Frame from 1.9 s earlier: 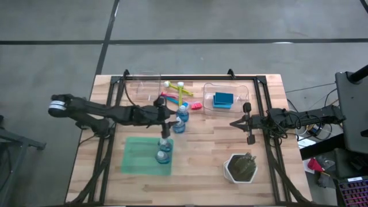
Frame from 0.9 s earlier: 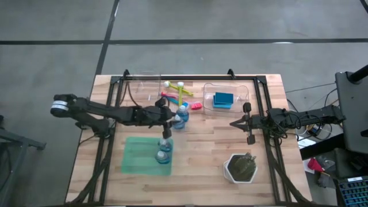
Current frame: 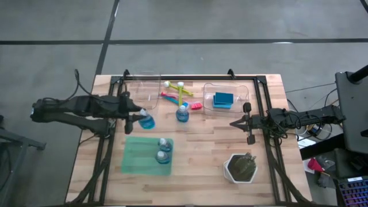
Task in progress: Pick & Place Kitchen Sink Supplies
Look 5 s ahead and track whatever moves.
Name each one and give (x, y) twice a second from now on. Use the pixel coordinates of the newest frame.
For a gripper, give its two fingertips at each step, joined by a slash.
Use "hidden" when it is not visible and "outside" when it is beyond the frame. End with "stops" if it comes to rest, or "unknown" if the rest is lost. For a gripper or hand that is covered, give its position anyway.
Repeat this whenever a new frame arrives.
blue soap bottle: (146, 120) (140, 143) (142, 157) (147, 162) (155, 163) (163, 164) stops
robot's left gripper: (144, 109)/(145, 114) (142, 131)/(140, 136) (145, 148)/(143, 153) (149, 155)/(148, 160) (158, 154)/(157, 160) (163, 159)/(163, 165) (164, 159)/(163, 167) (163, 146)/(162, 156) (170, 118)/(170, 127) (178, 103)/(179, 111) (183, 98)/(183, 108)

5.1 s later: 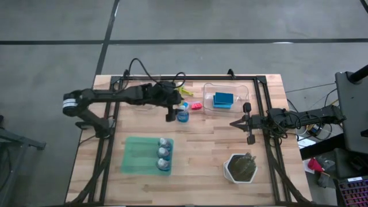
blue soap bottle: (182, 114) (182, 114) (182, 113) (178, 110) (165, 108) (148, 118) (138, 136) (138, 144) (142, 146) (147, 146) (150, 148)
robot's left gripper: (183, 98)/(184, 108) (184, 102)/(184, 111) (184, 104)/(184, 110) (181, 100)/(181, 106) (160, 98)/(160, 103) (142, 105)/(142, 111) (137, 125)/(136, 129) (140, 132)/(140, 136) (143, 135)/(143, 140) (146, 140)/(146, 145) (150, 142)/(150, 148)

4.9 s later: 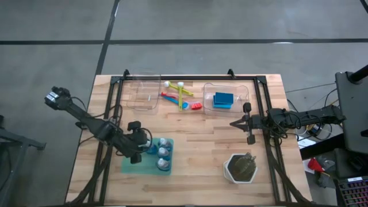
robot's left gripper: (150, 142)/(150, 148) (149, 142)/(149, 149) (150, 131)/(150, 140) (155, 101)/(159, 108) (168, 79)/(173, 85) (177, 71)/(182, 75) (179, 83)/(184, 87) (179, 88)/(184, 92) (179, 92)/(184, 95) (181, 93)/(182, 94) (179, 91)/(180, 92)

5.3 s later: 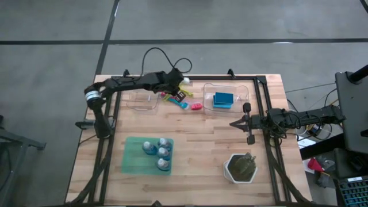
yellow dish brush: (177, 89) (159, 79) (146, 84) (144, 90) (144, 94) stops
robot's left gripper: (177, 87)/(178, 88) (158, 78)/(160, 79) (144, 82)/(146, 82) (144, 88)/(145, 89) (144, 93)/(146, 94) (145, 92)/(147, 93) (149, 82)/(152, 84) (166, 86)/(166, 88) (179, 100)/(179, 106) (186, 102)/(186, 108) (186, 102)/(187, 108)

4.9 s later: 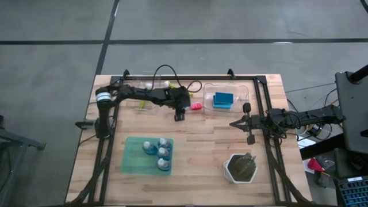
blue dish brush: (177, 102) hidden hidden hidden (159, 78) (149, 83) (142, 90) (141, 94) (141, 97) (146, 97) (147, 97)
robot's left gripper: (186, 104)/(187, 110) (186, 103)/(186, 106) (185, 103)/(185, 104) (187, 95)/(188, 96) (168, 72)/(169, 73) (151, 74)/(152, 75) (150, 82)/(152, 83) (148, 87)/(150, 87) (148, 84)/(152, 86) (160, 77)/(164, 81) (176, 82)/(177, 87)

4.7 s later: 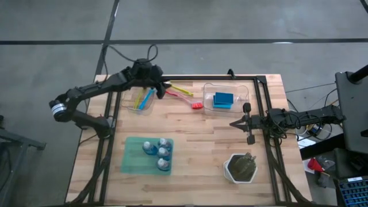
yellow dish brush: (178, 89) (178, 89) (178, 89) (178, 89) (177, 89) (173, 77) (163, 82) (152, 90) (142, 97) stops
robot's left gripper: (168, 79)/(171, 83) (178, 80)/(180, 85) (182, 84)/(184, 88) (181, 87)/(183, 92) (182, 87)/(182, 88) (179, 76)/(179, 76) (158, 71)/(158, 72) (150, 85)/(150, 85) (146, 90)/(147, 91) (150, 83)/(151, 85) (168, 85)/(170, 91)

